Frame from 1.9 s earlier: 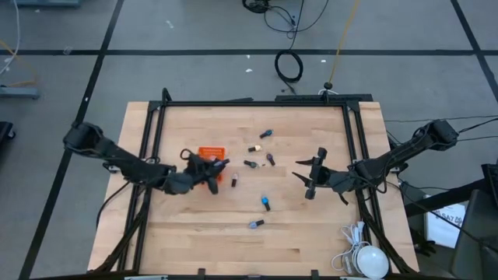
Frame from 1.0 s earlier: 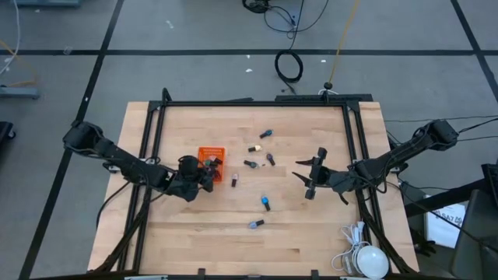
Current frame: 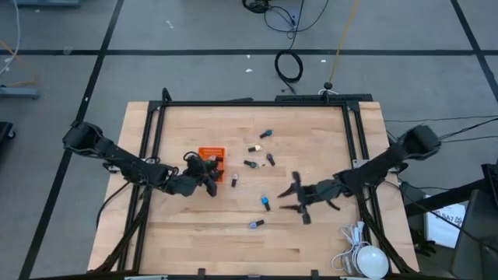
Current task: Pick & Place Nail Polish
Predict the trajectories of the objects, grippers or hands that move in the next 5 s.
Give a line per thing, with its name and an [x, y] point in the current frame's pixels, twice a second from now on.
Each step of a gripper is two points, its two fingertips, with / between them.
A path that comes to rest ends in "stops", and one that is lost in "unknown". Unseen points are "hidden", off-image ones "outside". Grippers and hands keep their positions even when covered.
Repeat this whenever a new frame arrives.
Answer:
periwinkle nail polish bottle: [256, 224] [256, 224] [254, 224] [251, 223] [251, 223] [251, 223] [251, 223] [250, 222] [250, 209] [252, 182] [249, 180]
robot's left gripper: [220, 165]/[225, 171] [226, 159]/[230, 165] [226, 158]/[230, 165] [226, 158]/[230, 165] [226, 159]/[230, 165] [226, 159]/[230, 165] [226, 159]/[230, 165] [226, 159]/[230, 165] [226, 159]/[230, 165] [234, 166]/[237, 170] [250, 173]/[253, 179]
robot's right gripper: [279, 208]/[277, 199] [263, 231]/[260, 223] [260, 228]/[257, 220] [256, 222]/[253, 214] [256, 227]/[251, 215] [254, 227]/[249, 216] [255, 226]/[251, 218] [254, 224]/[252, 220] [254, 208]/[252, 204] [258, 181]/[258, 178] [257, 174]/[257, 173]

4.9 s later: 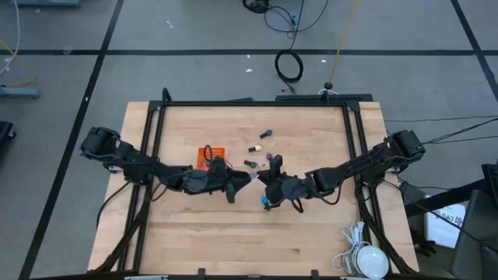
periwinkle nail polish bottle: [250, 177] [244, 193] stops
robot's right gripper: [257, 175]/[257, 172] [258, 175]/[258, 174] [258, 193]/[258, 188] [268, 213]/[267, 203] [267, 223]/[266, 213] [273, 216]/[272, 207] [271, 206]/[270, 196] [269, 210]/[268, 201] [270, 213]/[269, 204] [272, 208]/[271, 199] [267, 207]/[265, 198]

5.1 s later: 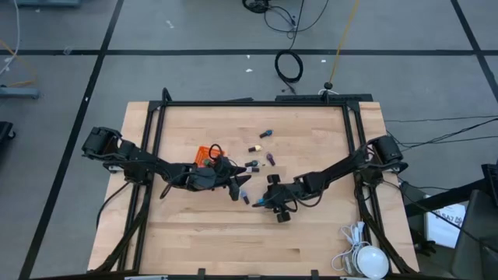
bright blue nail polish bottle: [264, 201] [263, 203] [276, 166] [272, 168] [270, 169] [271, 172] [271, 172] [269, 171] [264, 164] [259, 161] [255, 161]
robot's left gripper: [248, 169]/[251, 176] [248, 169]/[251, 176] [248, 169]/[251, 176] [248, 169]/[252, 174] [251, 167]/[256, 174] [264, 166]/[270, 176] [267, 166]/[275, 176] [269, 166]/[273, 172] [270, 168]/[271, 170] [253, 155]/[254, 157] [239, 156]/[240, 158]
robot's right gripper: [267, 206]/[265, 198] [267, 203]/[267, 200] [276, 166]/[276, 164] [271, 165]/[272, 163] [270, 169]/[270, 166] [270, 172]/[271, 169] [270, 171]/[270, 169] [269, 171]/[270, 169] [270, 174]/[271, 168] [281, 174]/[284, 163] [281, 170]/[284, 160]

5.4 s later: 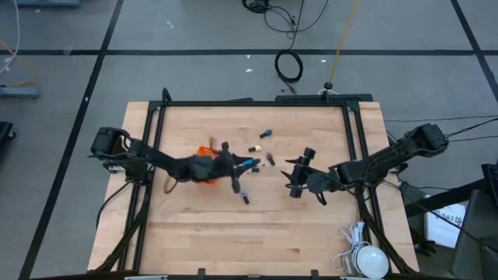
orange plastic basket: [207, 164] [207, 164] [207, 164] [207, 164] [207, 164] [207, 164] [207, 164] [207, 165] [209, 165] [213, 165] [217, 165]
bright blue nail polish bottle: [251, 162] [245, 193] [239, 223] [236, 233] [238, 209] [240, 173] [222, 149] [215, 153] [209, 156] hidden hidden
robot's left gripper: [254, 161]/[255, 164] [227, 213]/[224, 215] [232, 249]/[229, 250] [237, 238]/[233, 241] [240, 211]/[237, 214] [242, 174]/[242, 177] [224, 146]/[226, 148] [211, 158]/[213, 159] [212, 159]/[215, 160] [212, 159]/[219, 162] [225, 159]/[232, 163]

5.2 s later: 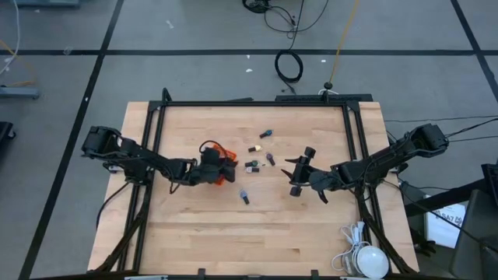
purple nail polish bottle: [271, 159] [271, 159] [271, 159] [271, 159] [271, 159] [271, 160] [270, 160] [272, 158] [276, 164] [280, 173] [277, 173]
robot's left gripper: [231, 158]/[238, 162] [238, 155]/[244, 158] [238, 155]/[244, 158] [238, 155]/[244, 158] [238, 155]/[244, 157] [238, 155]/[244, 157] [238, 155]/[244, 157] [238, 155]/[244, 157] [238, 155]/[244, 159] [247, 162]/[251, 166] [254, 167]/[257, 174]
robot's right gripper: [281, 168]/[284, 160] [281, 168]/[284, 160] [277, 178]/[279, 169] [272, 173]/[274, 166] [270, 165]/[274, 156] [269, 164]/[273, 156] [270, 162]/[272, 158] [270, 163]/[270, 161] [281, 162]/[281, 160] [282, 172]/[282, 170] [279, 173]/[279, 171]

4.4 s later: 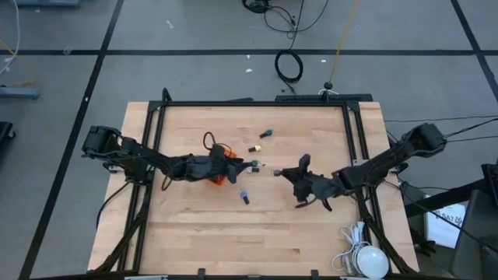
purple nail polish bottle: [281, 173] [277, 173] [277, 173] [277, 173] [277, 173] [276, 173] [268, 168] [261, 163] [253, 167] [245, 173] [237, 178]
robot's left gripper: [245, 160]/[249, 163] [253, 167]/[255, 173] [268, 170]/[271, 177] [268, 168]/[271, 175] [276, 171]/[279, 178] [276, 170]/[280, 177] [278, 173]/[279, 175] [263, 157]/[265, 159] [261, 188]/[261, 191] [258, 180]/[258, 183] [239, 180]/[238, 182]
robot's right gripper: [282, 173]/[283, 171] [279, 173]/[279, 171] [278, 173]/[279, 171] [278, 173]/[278, 171] [278, 173]/[278, 171] [278, 173]/[278, 171] [278, 173]/[279, 171] [281, 172]/[285, 161] [287, 163]/[292, 153] stops

